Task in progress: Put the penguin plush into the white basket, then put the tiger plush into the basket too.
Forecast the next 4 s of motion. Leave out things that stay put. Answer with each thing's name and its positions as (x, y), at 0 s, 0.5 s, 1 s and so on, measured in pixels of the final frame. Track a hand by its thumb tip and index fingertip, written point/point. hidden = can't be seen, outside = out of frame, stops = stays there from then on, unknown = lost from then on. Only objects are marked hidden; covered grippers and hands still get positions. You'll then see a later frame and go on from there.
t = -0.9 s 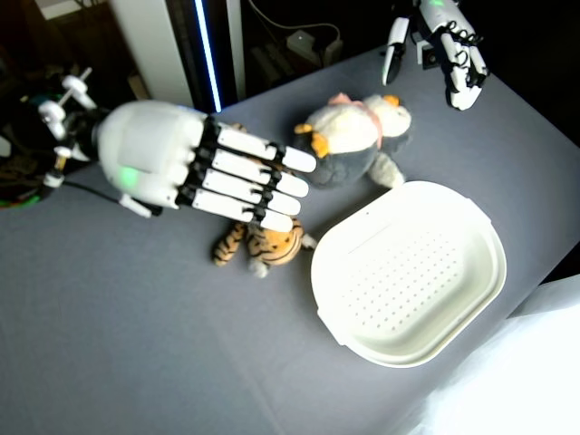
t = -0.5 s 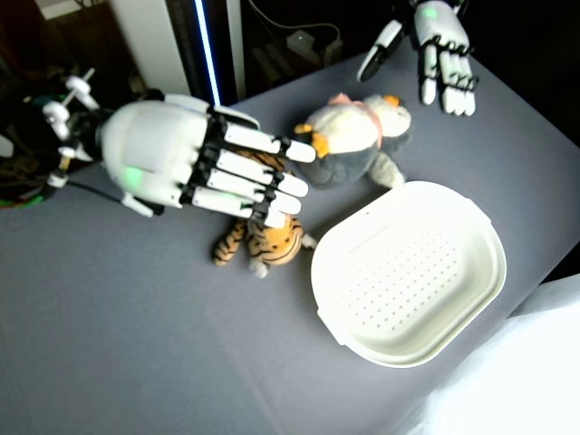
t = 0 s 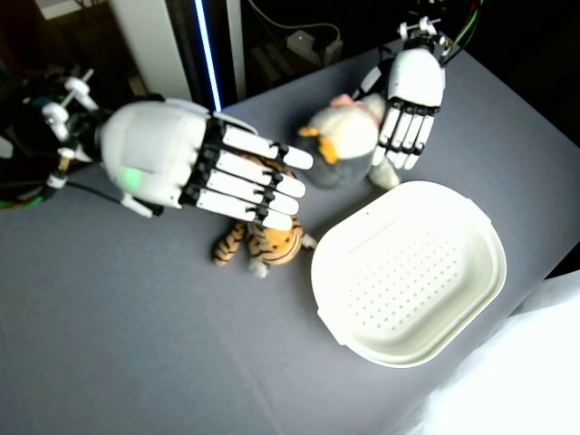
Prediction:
gray and white penguin plush: (353, 140) (401, 104) (426, 153) (451, 201) (456, 203) stops
orange striped tiger plush: (259, 208) (259, 208) (259, 208) (259, 208) (259, 208) (257, 208) (297, 235) (337, 262) (377, 289)
left robot hand: (256, 133)/(311, 162) (256, 137)/(313, 163) (253, 140)/(309, 159) (250, 143)/(305, 155) (241, 134)/(295, 132) (241, 147)/(294, 156) (292, 159)/(344, 169) (343, 172)/(395, 182) (394, 184)/(446, 195)
right robot hand: (353, 100)/(376, 163) (399, 62)/(440, 102) (416, 111)/(469, 154) (433, 160)/(499, 206) (410, 130)/(492, 148) (397, 97)/(486, 90) (397, 97)/(483, 93) (398, 98)/(481, 96) (398, 98)/(478, 100)

